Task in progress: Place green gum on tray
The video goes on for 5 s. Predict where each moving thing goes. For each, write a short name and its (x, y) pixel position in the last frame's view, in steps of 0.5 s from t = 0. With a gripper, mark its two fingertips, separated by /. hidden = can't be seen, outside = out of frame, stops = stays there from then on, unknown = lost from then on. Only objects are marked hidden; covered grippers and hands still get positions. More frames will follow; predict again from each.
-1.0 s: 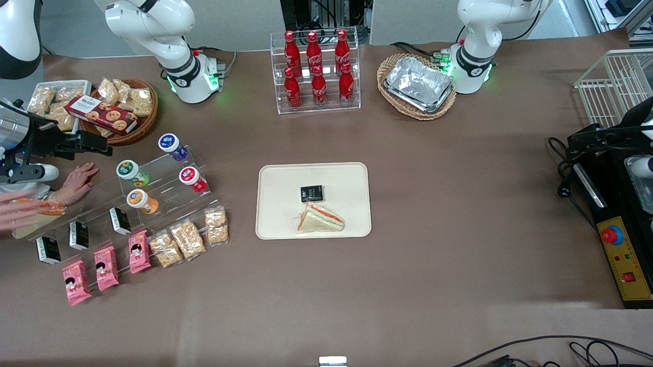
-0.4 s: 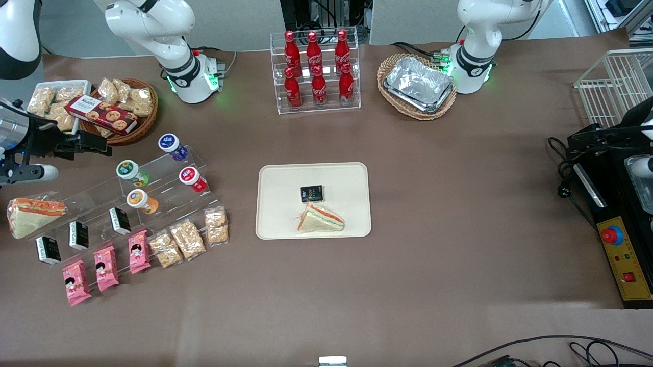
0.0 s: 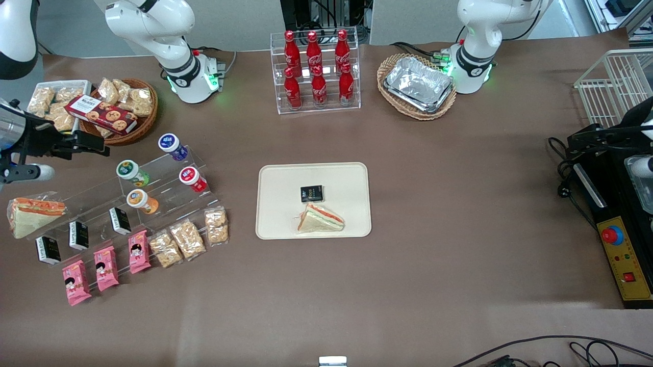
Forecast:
green gum bottle with white lid: (132, 173) (132, 173) (132, 173) (132, 173) (132, 174) (128, 171) (105, 157) (143, 148) (212, 161) (259, 173) (277, 179)
gripper: (74, 155)/(107, 152) (85, 159)/(117, 155) (106, 173)/(134, 168) (114, 174)/(142, 169) (124, 174)/(143, 171) (120, 174)/(137, 170) (89, 156)/(109, 152) (137, 142)/(157, 139) (202, 159)/(221, 158) (254, 171)/(272, 171) (272, 181)/(288, 181)

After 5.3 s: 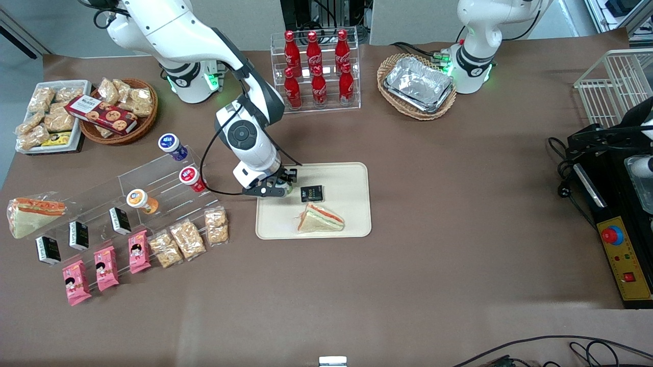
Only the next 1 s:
gripper: (276, 183)/(292, 183) (258, 191)/(283, 193) (186, 181)/(215, 182)

